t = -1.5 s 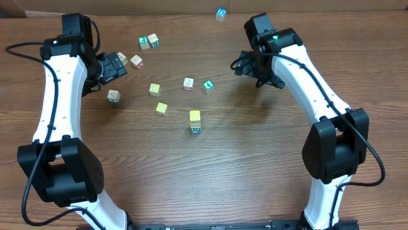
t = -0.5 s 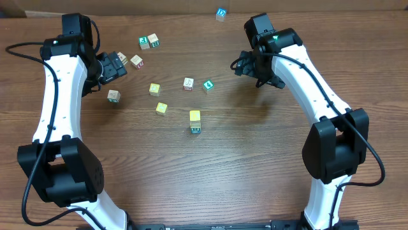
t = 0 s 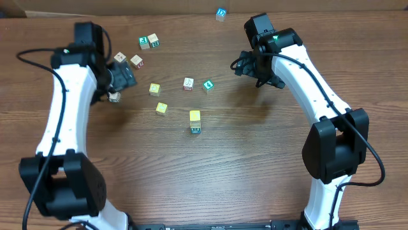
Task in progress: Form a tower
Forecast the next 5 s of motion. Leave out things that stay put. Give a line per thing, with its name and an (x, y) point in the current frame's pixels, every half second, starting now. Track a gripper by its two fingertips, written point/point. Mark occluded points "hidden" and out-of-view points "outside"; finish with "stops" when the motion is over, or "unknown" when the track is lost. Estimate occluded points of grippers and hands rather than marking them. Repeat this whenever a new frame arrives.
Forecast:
robot's left gripper: (100, 97)/(129, 82) (114, 131)/(145, 119) (116, 157)/(146, 145) (123, 153)/(150, 142) (124, 144)/(151, 137) (123, 150)/(151, 143) (122, 154)/(150, 147) (119, 144)/(149, 140) (112, 135)/(145, 135) stops

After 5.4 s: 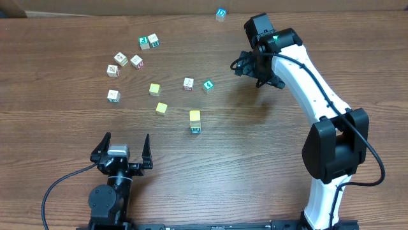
robot's right gripper: (244, 73)/(274, 81) (244, 73)/(274, 81) (244, 73)/(274, 81) (244, 73)/(274, 81) (244, 72)/(274, 81) (244, 72)/(274, 81) (244, 72)/(274, 80) (258, 45)/(292, 58) (240, 38)/(269, 43) (251, 92)/(278, 94) (278, 89)/(304, 88)

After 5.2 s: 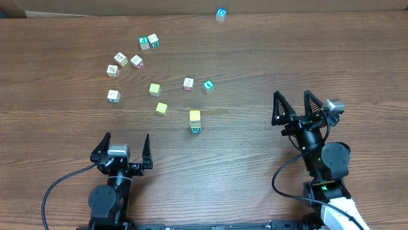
robot's right gripper: (278, 93)/(305, 92) (282, 108)/(309, 106) (279, 118)/(307, 117) (276, 132)/(305, 131) (277, 135)/(306, 133) (282, 130)/(314, 127) stops

